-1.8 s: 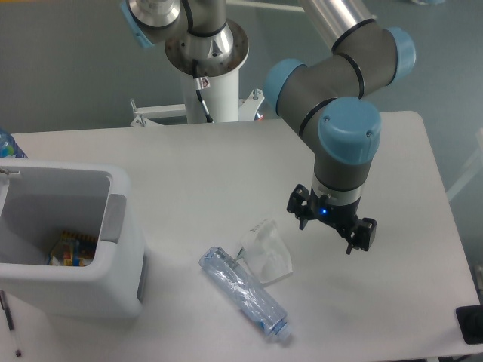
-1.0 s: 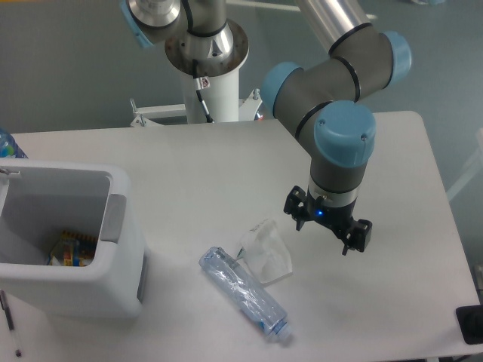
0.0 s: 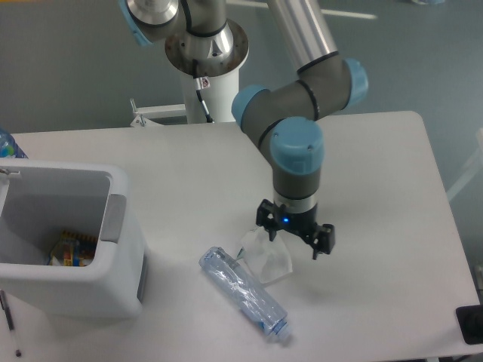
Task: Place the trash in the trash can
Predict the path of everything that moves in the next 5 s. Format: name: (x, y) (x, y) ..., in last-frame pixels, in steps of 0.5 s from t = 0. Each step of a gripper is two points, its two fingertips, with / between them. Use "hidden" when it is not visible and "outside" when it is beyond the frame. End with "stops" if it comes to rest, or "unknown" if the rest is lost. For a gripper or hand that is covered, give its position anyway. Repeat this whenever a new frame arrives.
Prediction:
white crumpled wrapper: (266, 253) (266, 253) (266, 253) (275, 264) (287, 269) (283, 276) (252, 287) (210, 278) (150, 252) (82, 232) (66, 232)
gripper: (316, 255)/(276, 239) (286, 254)/(251, 235) (279, 260)/(249, 245) (264, 254)/(264, 254) (276, 252)/(276, 252) (277, 258)/(277, 258) (243, 272)/(243, 272) (198, 261)/(198, 261) (147, 230)/(147, 230) (60, 203)/(60, 203) (72, 214)/(23, 184)

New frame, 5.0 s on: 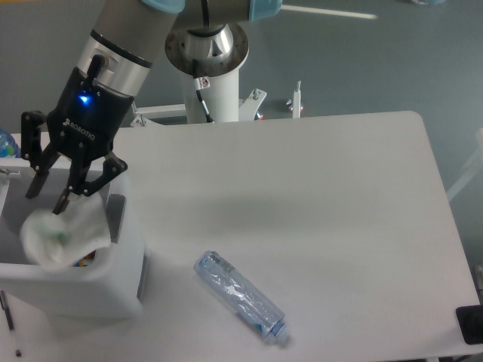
white crumpled wrapper: (66, 232) (79, 243) stops
gripper: (72, 214)/(23, 184) (91, 218)/(34, 185) (191, 233)/(131, 211) (262, 269)/(206, 261) (301, 273)/(252, 273) (294, 278)/(250, 287) (295, 297)/(255, 317) (285, 298)/(246, 319) (278, 300)/(241, 322) (280, 302)/(243, 324) (277, 307)/(249, 322)

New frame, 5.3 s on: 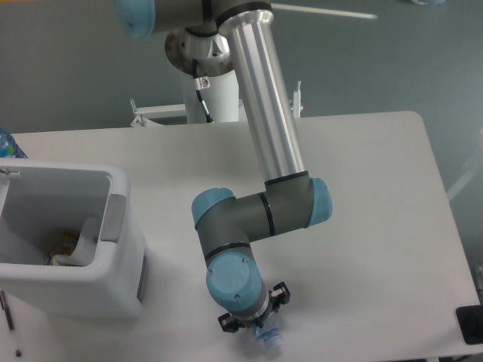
clear plastic bottle: (247, 296) (246, 294) (244, 296) (241, 297) (221, 303) (200, 298) (172, 288) (133, 272) (88, 259) (40, 249) (31, 256)
gripper: (275, 308)/(250, 323) (275, 308)/(248, 323) (273, 313)/(244, 327) (269, 316)/(238, 328) (248, 331)/(213, 341) (228, 322)/(187, 327) (198, 313)/(148, 310) (153, 301)/(97, 288) (99, 285)/(44, 270) (57, 273)/(3, 255) (46, 285)/outside

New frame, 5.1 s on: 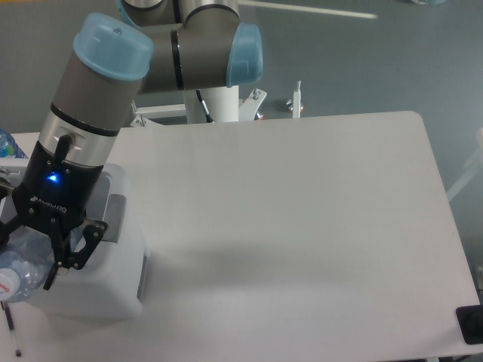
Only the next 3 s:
clear plastic bottle: (30, 257) (71, 259) (85, 259) stops
gripper: (47, 286)/outside (61, 277)/outside (166, 257)/(102, 238) (258, 250)/(197, 236) (285, 248)/(228, 235) (331, 239)/(282, 225) (339, 228)/(296, 208)

